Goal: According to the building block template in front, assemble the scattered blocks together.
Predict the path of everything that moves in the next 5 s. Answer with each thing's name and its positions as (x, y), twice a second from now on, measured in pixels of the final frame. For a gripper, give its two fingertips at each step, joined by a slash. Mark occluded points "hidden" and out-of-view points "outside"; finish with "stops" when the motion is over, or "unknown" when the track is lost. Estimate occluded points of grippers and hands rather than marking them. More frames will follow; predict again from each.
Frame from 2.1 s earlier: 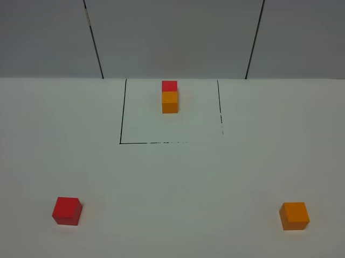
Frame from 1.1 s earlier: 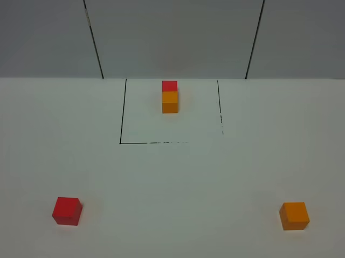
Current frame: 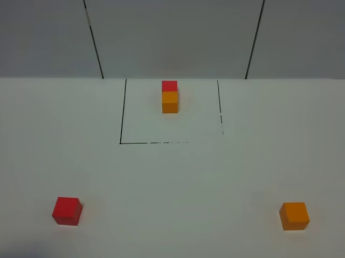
red cube: (67, 211) (67, 211) (67, 211) (67, 211) (67, 211) (67, 211) (68, 211) (69, 205) (68, 184) hidden (152, 157)
left gripper: outside (4, 213)/(28, 217) (10, 201)/(67, 206) (30, 209)/(84, 214) (44, 223)/(94, 228) (48, 222)/(93, 227) (52, 222)/(89, 226) (57, 215)/(81, 218) (69, 169)/(85, 178) (109, 141)/(112, 156) (150, 158)/(152, 177)

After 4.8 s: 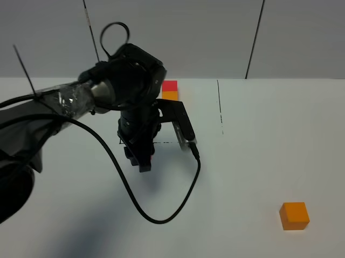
red cube: (143, 152) (166, 165) (175, 173) stops
left gripper: (142, 153)/(145, 170) (164, 165)/(164, 186) (172, 173)/(170, 195) (172, 174)/(170, 196) (172, 164)/(169, 199) (173, 147)/(171, 184) (110, 110)/(132, 140) (14, 121)/(57, 140) (0, 167)/(0, 178) outside outside

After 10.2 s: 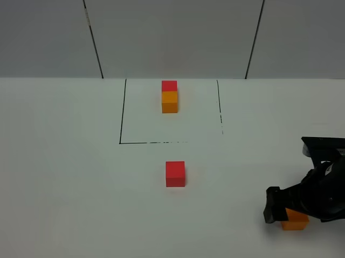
orange cube: (294, 216) (294, 216) (294, 216) (276, 194) (257, 173) (239, 151) (219, 162) (207, 174) (202, 176) (199, 173) (198, 173)
right gripper: (268, 221)/(323, 221) (266, 226)/(318, 224) (266, 230)/(318, 225) (258, 212)/(293, 201) (250, 194)/(268, 177) (241, 176)/(243, 153) (222, 182)/(221, 160) (211, 193)/(209, 171) (205, 196)/(204, 174) (204, 194)/(202, 172) (204, 194)/(202, 172)

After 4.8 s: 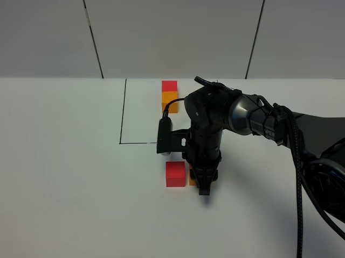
right gripper: (204, 194)/(202, 172) (204, 194)/(201, 172) (203, 194)/(200, 172) (199, 190)/(201, 166) (193, 183)/(202, 155) (197, 167)/(219, 139) (241, 117)/(294, 105) (263, 134)/(305, 117) (286, 152)/(316, 129) (247, 149)/(266, 120) (204, 173)/(208, 139)

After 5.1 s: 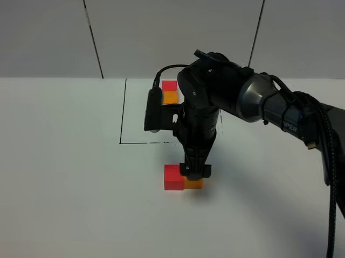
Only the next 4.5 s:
red cube: (174, 177) (174, 177) (174, 177) (174, 177) (174, 179) (174, 177) (174, 172) (175, 167) (171, 168) (166, 171)
orange cube: (193, 176) (193, 176) (193, 176) (193, 176) (193, 181) (189, 183) (183, 182) (176, 181) (172, 184) (167, 187)
right gripper: (194, 179)/(195, 144) (190, 189)/(190, 154) (183, 203)/(185, 164) (182, 204)/(185, 165) (177, 204)/(184, 175) (172, 199)/(184, 179) (168, 191)/(185, 179) (164, 182)/(186, 179) (155, 183)/(187, 180) (146, 186)/(189, 181)

